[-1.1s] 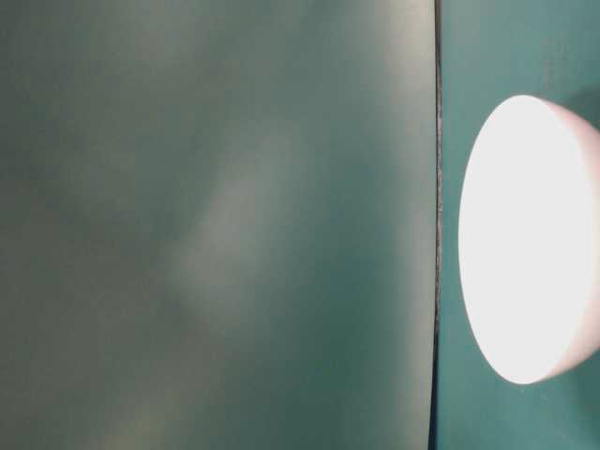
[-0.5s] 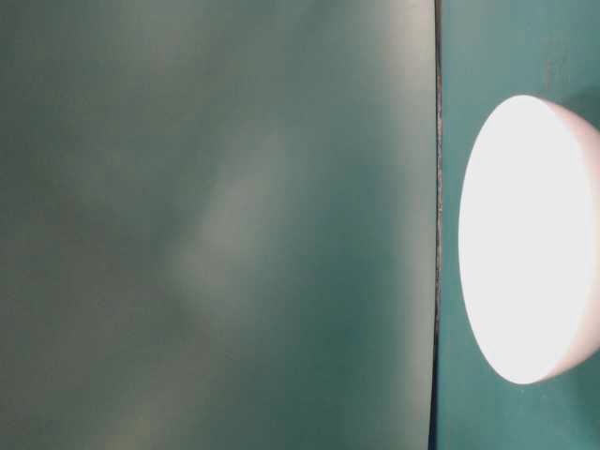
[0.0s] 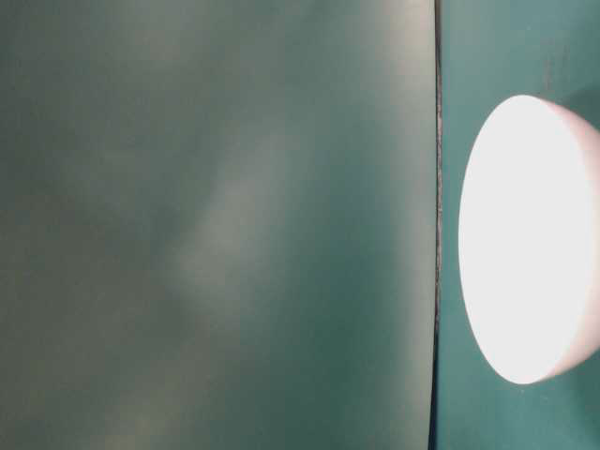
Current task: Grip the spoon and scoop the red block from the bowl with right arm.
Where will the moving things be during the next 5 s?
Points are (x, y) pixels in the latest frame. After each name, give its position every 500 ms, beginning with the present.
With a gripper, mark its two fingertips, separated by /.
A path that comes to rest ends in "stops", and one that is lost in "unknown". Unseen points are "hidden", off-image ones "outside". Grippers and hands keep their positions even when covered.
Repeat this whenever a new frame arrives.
red plastic spoon: hidden hidden hidden hidden hidden hidden (452, 105) (440, 114) (489, 141) (533, 165) (542, 175)
robot's right gripper: outside outside outside outside outside outside outside (365, 37)/(380, 38) (413, 109)/(411, 104) (492, 105)/(478, 102) (497, 188)/(481, 177)

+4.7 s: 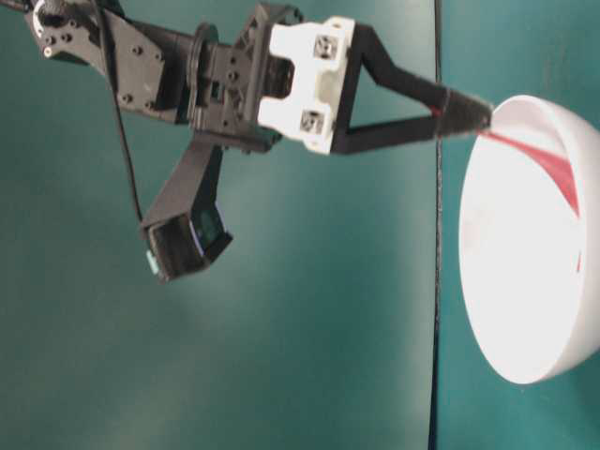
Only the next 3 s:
red plastic spoon: (547, 172) (539, 178) (531, 184) (502, 238) (488, 250) (374, 228) (240, 202)
small red block: (588, 262) (579, 268) (570, 273) (532, 311) (513, 321) (390, 294) (244, 260)
robot's right gripper: (500, 130)/(484, 126) (498, 187)/(482, 176) (500, 141)/(484, 133) (464, 214)/(454, 197) (474, 211)/(463, 196) (381, 150)/(383, 147) (176, 106)/(203, 115)

